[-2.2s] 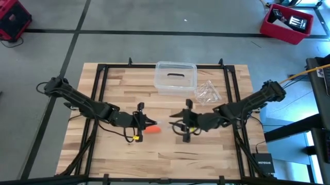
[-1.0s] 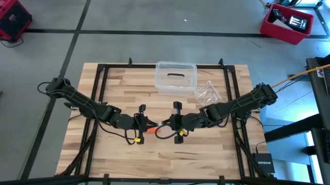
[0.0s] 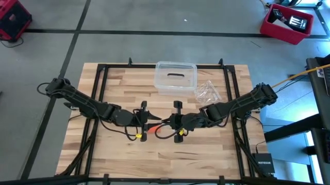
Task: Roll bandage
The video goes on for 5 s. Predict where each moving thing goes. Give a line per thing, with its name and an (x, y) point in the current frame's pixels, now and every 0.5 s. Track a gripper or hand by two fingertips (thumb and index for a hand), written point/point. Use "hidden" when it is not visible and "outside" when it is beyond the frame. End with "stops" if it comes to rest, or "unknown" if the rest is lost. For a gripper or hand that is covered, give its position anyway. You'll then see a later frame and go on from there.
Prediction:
clear zip bag: (167, 125) (168, 125) (172, 126) (176, 127) (180, 131) (178, 131) (174, 129) stops
robot's left gripper: (162, 120)/(162, 123) (161, 121)/(161, 122) (158, 122)/(158, 123) (153, 122)/(153, 123) (154, 120)/(154, 127) (163, 128)/(163, 134) (163, 128)/(163, 134) (165, 129)/(165, 135) (164, 131)/(164, 132) stops
robot's right gripper: (162, 122)/(162, 121) (162, 121)/(162, 121) (162, 119)/(162, 119) (163, 118)/(163, 118) (172, 129)/(172, 129) (171, 134)/(171, 134) (171, 134)/(171, 134) (171, 135)/(171, 135) (173, 133)/(173, 130) (166, 140)/(164, 135) (170, 135)/(168, 131)

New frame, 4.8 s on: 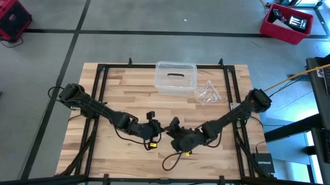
robot's left gripper: (165, 130)/(165, 130) (165, 129)/(165, 129) (165, 128)/(165, 128) (165, 127)/(165, 127) (165, 126)/(165, 127) (165, 126)/(165, 127) (165, 127)/(165, 127) (162, 123)/(162, 123) (165, 124)/(165, 124) (171, 125)/(171, 125) (172, 126)/(172, 127)
robot's right gripper: (167, 133)/(165, 129) (170, 141)/(168, 137) (168, 135)/(165, 131) (173, 137)/(170, 133) (168, 136)/(165, 131) (169, 129)/(166, 125) (167, 124)/(165, 120) (171, 129)/(171, 129) (171, 137)/(171, 137) (169, 136)/(169, 136) (168, 138)/(168, 138)

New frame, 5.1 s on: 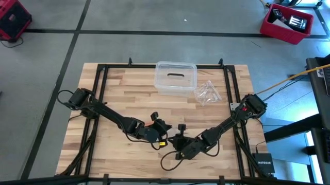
orange bandage roll: (152, 129) (152, 129) (152, 129) (152, 129) (152, 128) (155, 132) (164, 138) (180, 151) (186, 147) (184, 140) (184, 137)
clear zip bag: (174, 133) (175, 133) (176, 128) (168, 122) (160, 115) (161, 117) (162, 122) (174, 133) (181, 138) (181, 129) (179, 124)
robot's left gripper: (172, 126)/(172, 126) (172, 126)/(172, 126) (169, 120)/(169, 120) (154, 111)/(154, 111) (150, 109)/(150, 109) (150, 109)/(150, 109) (150, 114)/(151, 114) (164, 129)/(164, 129) (173, 132)/(173, 132) stops
robot's right gripper: (167, 139)/(167, 138) (169, 147)/(170, 137) (181, 159)/(180, 147) (174, 152)/(173, 141) (157, 134)/(157, 124) (157, 131)/(156, 126) (170, 139)/(170, 136) (187, 152)/(186, 150) (191, 149)/(191, 146) (187, 142)/(188, 139) (189, 139)/(190, 136)

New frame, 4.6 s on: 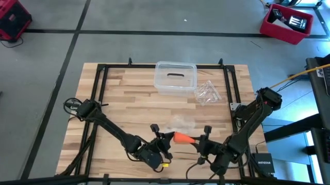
orange bandage roll: (184, 138) (184, 137) (185, 135) (185, 134) (184, 134) (180, 133) (176, 130) (173, 133) (173, 131) (173, 124) (180, 143)
clear zip bag: (180, 126) (178, 123) (176, 121) (175, 121) (175, 122) (176, 124) (174, 127) (173, 129) (172, 129) (174, 124) (179, 140)
robot's left gripper: (175, 133)/(175, 133) (175, 133)/(175, 134) (175, 134)/(175, 134) (176, 135)/(176, 135) (177, 137)/(177, 137) (178, 138)/(178, 138) (182, 142)/(182, 142) (185, 145)/(185, 145) (181, 132)/(181, 132) (177, 128)/(177, 128) (179, 149)/(179, 149)
robot's right gripper: (188, 140)/(189, 138) (189, 139)/(190, 136) (190, 138)/(191, 135) (190, 137)/(190, 134) (189, 137)/(190, 135) (185, 138)/(186, 136) (177, 134)/(179, 132) (175, 143)/(178, 135) (179, 141)/(182, 130) (184, 152)/(184, 140) (196, 149)/(196, 137)

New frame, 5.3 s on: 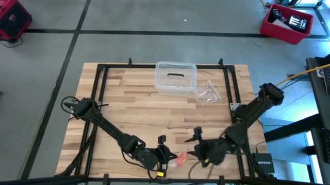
orange bandage roll: (181, 159) (180, 161) (184, 154) (185, 152) (185, 152) (184, 151) (184, 149) stops
clear zip bag: (180, 158) (180, 159) (183, 153) (183, 151) (183, 151) (183, 150) (184, 148) stops
passerby's hand: outside outside outside outside outside outside (54, 34)/(58, 37) (28, 81)/(34, 85) (7, 122)/(14, 124) outside outside
robot's left gripper: (178, 156)/(178, 156) (177, 156)/(177, 156) (172, 148)/(173, 154) (165, 144)/(167, 150) (170, 145)/(171, 149) (172, 145)/(172, 145) (172, 147)/(172, 147) stops
robot's right gripper: (188, 152)/(185, 141) (184, 156)/(184, 155) (191, 148)/(191, 148) (193, 149)/(193, 149) (193, 149)/(193, 149) (194, 151)/(193, 150) (202, 151)/(201, 142) (183, 152)/(182, 142) (175, 149)/(175, 141) (174, 146)/(174, 145) (179, 145)/(178, 144)

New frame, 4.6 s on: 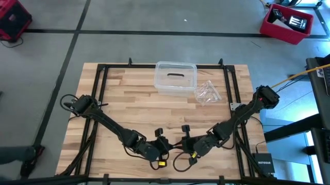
orange bandage roll: (183, 146) (184, 146) (185, 146) (186, 147) (186, 147) (186, 147) (186, 147) (186, 146) (183, 141) (188, 142) (191, 143)
clear zip bag: (184, 146) (184, 146) (185, 146) (185, 145) (186, 145) (186, 145) (186, 145) (185, 144) (182, 140) (187, 141) (190, 142)
passerby's hand: outside outside outside outside outside outside outside outside (64, 55)/(60, 63) (45, 25)/(41, 30) outside
robot's left gripper: (175, 147)/(175, 147) (173, 148)/(173, 148) (176, 143)/(177, 146) (177, 139)/(178, 142) (178, 138)/(178, 138) (174, 127)/(174, 127) (178, 138)/(179, 141) (180, 140)/(180, 142) (179, 131)/(179, 131) (178, 130)/(178, 130) (182, 136)/(183, 139)
robot's right gripper: (174, 146)/(174, 145) (180, 144)/(180, 143) (180, 144)/(180, 143) (180, 144)/(180, 143) (180, 142)/(180, 141) (181, 141)/(181, 140) (182, 141)/(182, 140) (181, 141)/(181, 140) (181, 137)/(181, 136) (186, 139)/(186, 138) (185, 139)/(185, 138)

